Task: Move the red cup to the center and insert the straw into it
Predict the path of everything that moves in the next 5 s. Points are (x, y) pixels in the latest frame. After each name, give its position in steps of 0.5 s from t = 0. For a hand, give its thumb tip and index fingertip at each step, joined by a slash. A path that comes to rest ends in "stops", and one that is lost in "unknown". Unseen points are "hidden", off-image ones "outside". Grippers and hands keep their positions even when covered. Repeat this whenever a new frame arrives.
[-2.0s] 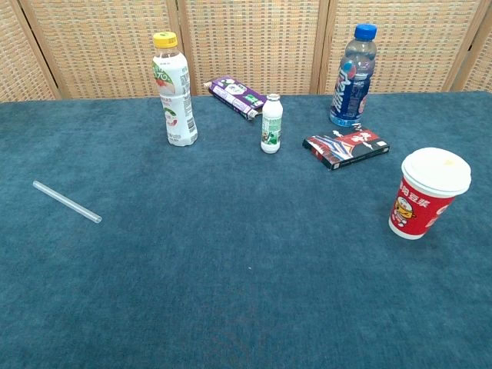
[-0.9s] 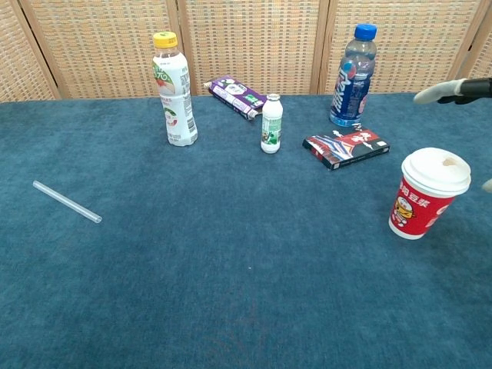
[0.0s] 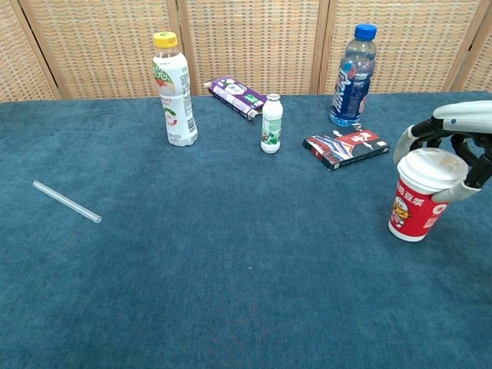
red paper cup with white lid: (424, 194) (361, 158) (238, 161) (175, 207) (181, 215) (191, 217) stops
right robot hand: (433, 198)/(397, 161) (374, 165)/(327, 122) (248, 170)/(201, 132) (178, 219)/(141, 179) (186, 228)/(141, 180) (214, 214)/(140, 131) (327, 132)/(264, 42) (437, 86)/(400, 0) outside outside outside
left robot hand: outside outside outside outside outside outside outside outside (17, 194)/(71, 125) (51, 207)/(83, 171) (67, 214)/(88, 197)

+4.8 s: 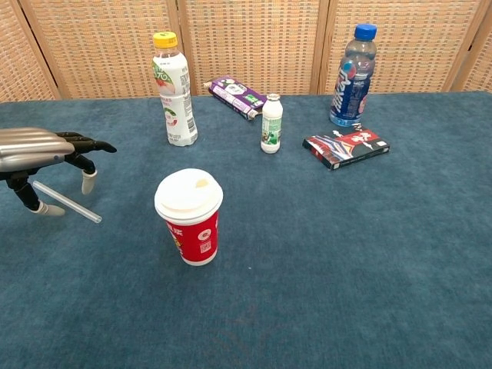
clear plastic straw: (67, 201) (67, 201) (67, 201) (65, 203) (61, 182) (87, 85) (138, 39) (179, 64) (183, 85) (177, 95) (180, 110)
left robot hand: (63, 212)/(85, 192) (74, 216)/(91, 204) (80, 219)/(94, 210) (85, 221)/(91, 214) (84, 198)/(89, 191) (97, 95)/(97, 86) (128, 18)/(132, 14) (163, 13)/(169, 10) (169, 29)/(174, 24) (164, 41)/(168, 36) (168, 58)/(171, 51)

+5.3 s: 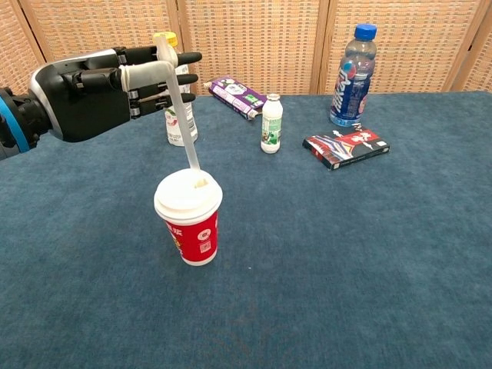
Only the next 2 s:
clear plastic straw: (182, 119) (189, 155) (195, 173) (202, 184) (202, 184)
left robot hand: (171, 69)/(174, 62) (184, 113)/(186, 106) (193, 137)/(193, 129) (184, 135)/(210, 96) (110, 119)/(150, 39)

